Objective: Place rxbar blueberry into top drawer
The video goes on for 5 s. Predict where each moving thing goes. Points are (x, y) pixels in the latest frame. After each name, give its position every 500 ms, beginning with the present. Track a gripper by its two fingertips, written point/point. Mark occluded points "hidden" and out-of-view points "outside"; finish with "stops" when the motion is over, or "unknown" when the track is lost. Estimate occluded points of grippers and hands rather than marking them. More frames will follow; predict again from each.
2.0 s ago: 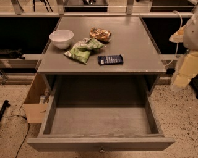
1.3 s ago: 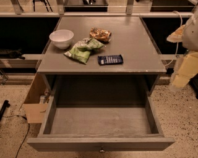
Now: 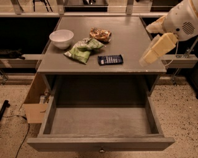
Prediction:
robot gripper: (142, 64)/(147, 28) (131, 60)/(139, 27) (126, 56)/(137, 26) (123, 52)/(138, 25) (122, 51)/(137, 27) (119, 53)/(134, 31) (114, 60)/(129, 39) (113, 60)/(127, 40) (111, 61)/(126, 41) (111, 62)/(125, 43) (113, 65)/(127, 46)

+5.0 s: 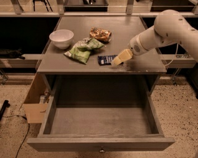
dark blue rxbar blueberry: (110, 60) (110, 60) (110, 60) (110, 60) (111, 59) (112, 58) (114, 56) (114, 56) (114, 56) (119, 53) (133, 45)
robot gripper: (113, 65)/(127, 46) (108, 66)/(121, 47) (107, 62)/(119, 43) (109, 64)/(121, 46) (109, 63)/(119, 48) (109, 62)/(116, 51) (110, 60)/(114, 54) (110, 60)/(114, 54) (110, 60)/(114, 54) (115, 56)/(119, 50) (128, 48)/(132, 42)

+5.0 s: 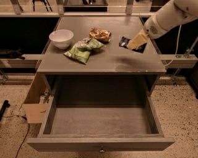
dark blue rxbar blueberry: (133, 45) (141, 44) (143, 47) (145, 59) (147, 71) (146, 86) (135, 104) (125, 105) (121, 105) (117, 106) (112, 110)
robot gripper: (128, 48)/(132, 42) (137, 47)/(140, 41) (139, 51)/(142, 44) (140, 63)/(144, 56) (142, 75)/(145, 68) (141, 89)/(144, 82) (130, 107)/(134, 100) (121, 108)/(124, 101) (117, 107)/(121, 101) (113, 108)/(116, 102) (108, 113)/(111, 107)

